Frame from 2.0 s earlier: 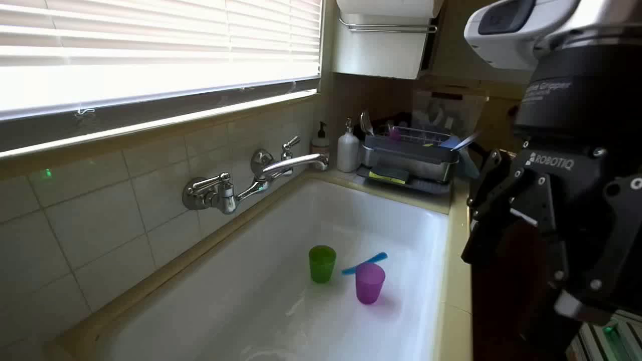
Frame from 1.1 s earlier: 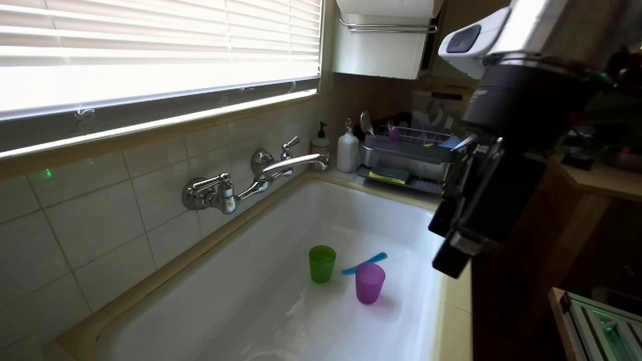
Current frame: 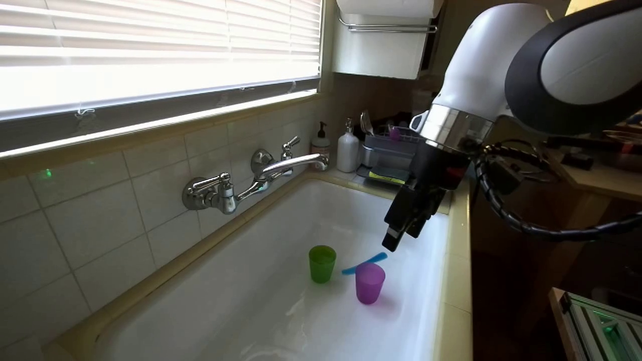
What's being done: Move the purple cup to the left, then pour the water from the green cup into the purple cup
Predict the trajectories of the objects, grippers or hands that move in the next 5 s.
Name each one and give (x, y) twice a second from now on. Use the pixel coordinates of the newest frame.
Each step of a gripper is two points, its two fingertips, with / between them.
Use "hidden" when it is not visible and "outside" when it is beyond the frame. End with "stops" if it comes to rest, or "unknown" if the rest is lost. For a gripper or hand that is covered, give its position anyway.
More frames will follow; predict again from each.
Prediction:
purple plastic cup: (369, 284) (369, 284) (369, 284) (369, 284) (369, 284) (357, 285) (345, 287) (333, 292) stops
gripper: (410, 236)/(389, 249) (408, 242)/(382, 254) (400, 256)/(373, 269) (382, 261)/(357, 274) (370, 273)/(348, 286) (356, 286)/(349, 292) (336, 285)/(335, 285) (326, 292)/(325, 293) (332, 289)/(318, 300) (333, 285)/(310, 305) (327, 273)/(302, 291)

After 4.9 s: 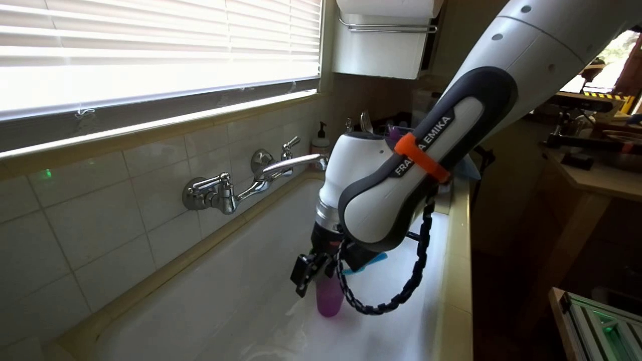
gripper: (326, 277)/(301, 295) (350, 241)/(326, 253) (352, 237)/(329, 248) (356, 228)/(336, 244) (355, 222)/(341, 241) (349, 227)/(337, 246) (340, 231)/(327, 249) (331, 239)/(322, 250) (328, 245)/(320, 255) (322, 251)/(319, 255) (319, 252)/(318, 253)

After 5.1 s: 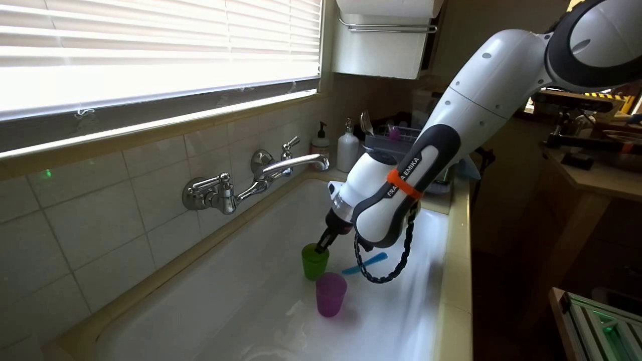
gripper: (319, 252)/(318, 253) (319, 251)/(318, 252) (322, 249)/(318, 256) (324, 237)/(314, 253) (327, 239)/(318, 254) (323, 246)/(321, 250) (322, 248)/(321, 249) (321, 248)/(320, 249) (318, 250)/(318, 250) (321, 247)/(320, 247) (327, 241)/(327, 242)

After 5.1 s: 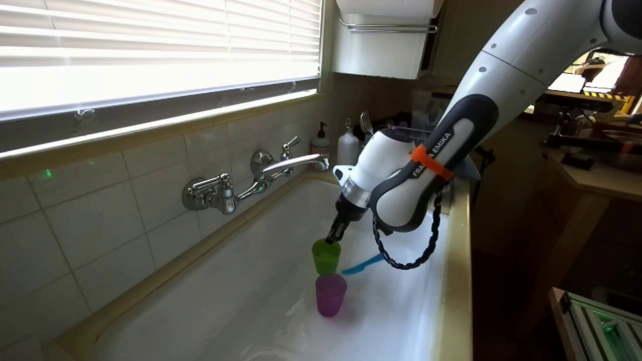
green plastic cup: (326, 257) (335, 255) (343, 254) (346, 254) (349, 255) (348, 257) (350, 256) (346, 258) (336, 255) (330, 249) (335, 253)
gripper: (329, 241)/(328, 242) (336, 239)/(336, 240) (341, 237)/(341, 238) (343, 238)/(343, 239) (345, 239)/(345, 240) (344, 240)/(344, 241) (346, 239)/(346, 241) (342, 242)/(342, 244) (331, 238)/(331, 239) (324, 231)/(324, 232) (330, 237)/(331, 238)

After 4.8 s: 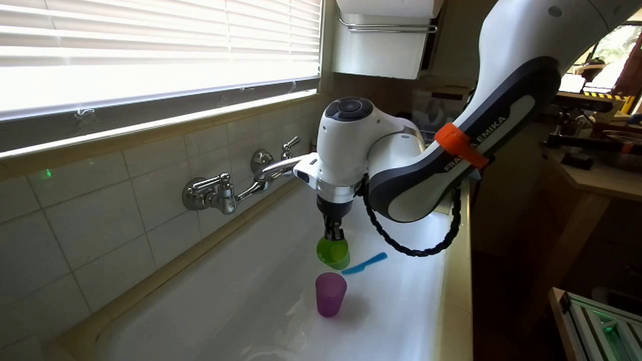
green plastic cup: (333, 252) (339, 255) (339, 256) (341, 253) (344, 251) (347, 250) (350, 249) (351, 248) (352, 246) stops
gripper: (328, 235)/(328, 236) (333, 238)/(333, 239) (332, 240)/(332, 241) (332, 237)/(333, 239) (335, 236)/(336, 237) (338, 234)/(338, 235) (341, 233)/(341, 234) stops

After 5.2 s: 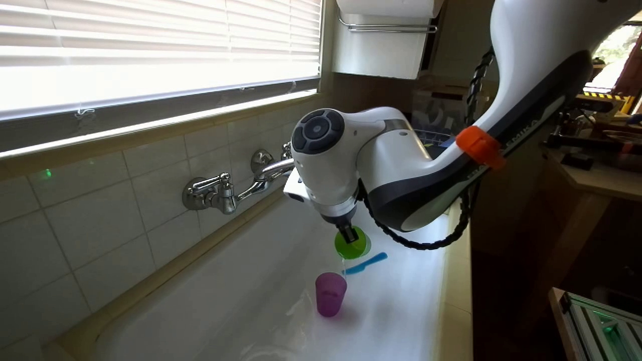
gripper: (342, 228)/(343, 229) (340, 226)/(340, 227) (339, 228)/(339, 230) (339, 231)/(339, 232) (339, 228)/(340, 230) (339, 231)/(340, 233) (341, 233)/(342, 235) (348, 232)/(348, 233) (355, 232)/(355, 234) (357, 233)/(357, 234) (360, 232)/(360, 233)

